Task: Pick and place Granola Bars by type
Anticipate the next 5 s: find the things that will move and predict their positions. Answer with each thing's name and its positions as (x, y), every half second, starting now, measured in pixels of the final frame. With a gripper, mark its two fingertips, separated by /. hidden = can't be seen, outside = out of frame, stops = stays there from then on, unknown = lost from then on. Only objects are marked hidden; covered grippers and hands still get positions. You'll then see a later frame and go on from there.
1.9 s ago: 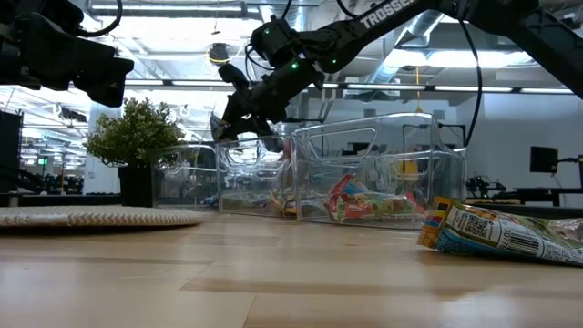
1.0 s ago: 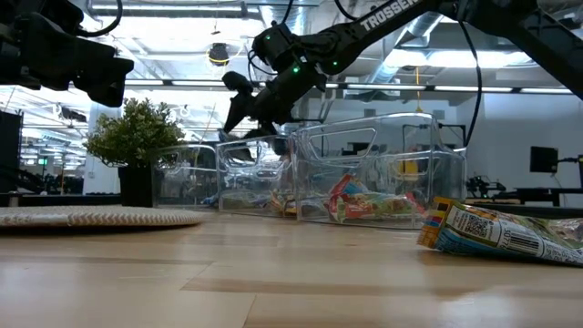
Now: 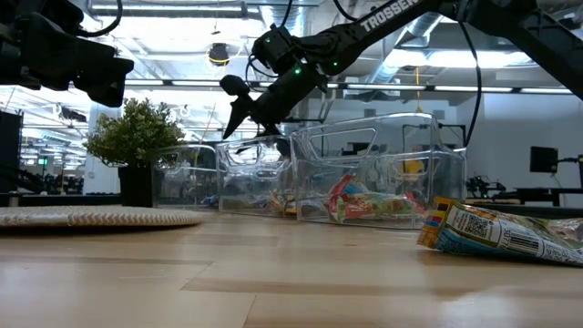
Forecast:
robot's right gripper: (224, 139)/(236, 152) (211, 117)/(221, 132) (196, 56)/(205, 75) outside/(268, 3) outside outside/(496, 16) outside/(581, 59) outside/(556, 138) outside/(527, 194) outside/(519, 247) outside/(519, 263)

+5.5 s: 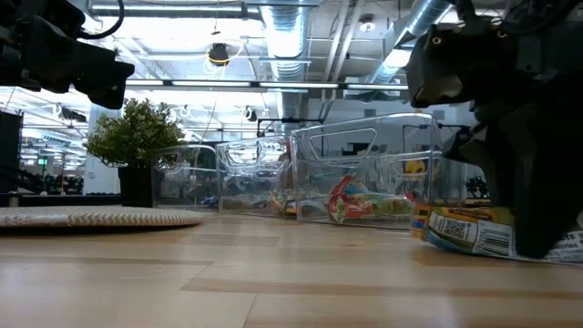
blue and yellow granola bar: (503, 234) (472, 150) hidden hidden (204, 15) (240, 81) (317, 140) (315, 158) (313, 175) (312, 192) (312, 192)
robot's right gripper: (556, 271)/(537, 268) (571, 217)/(553, 223) outside outside (191, 1)/(193, 12) (236, 86)/(239, 92) (312, 134)/(317, 137) (314, 141)/(318, 144) (310, 138)/(320, 145) (305, 135)/(321, 145) (281, 47)/(289, 64)

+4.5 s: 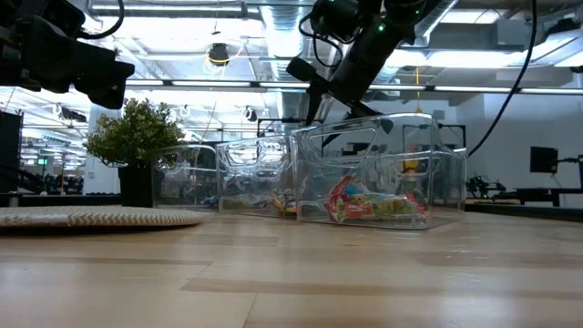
robot's right gripper: (305, 135)/(321, 145) (281, 47)/(289, 64) outside outside outside/(533, 7) outside/(524, 15) (564, 26)/(528, 43) (542, 36)/(512, 51) stops

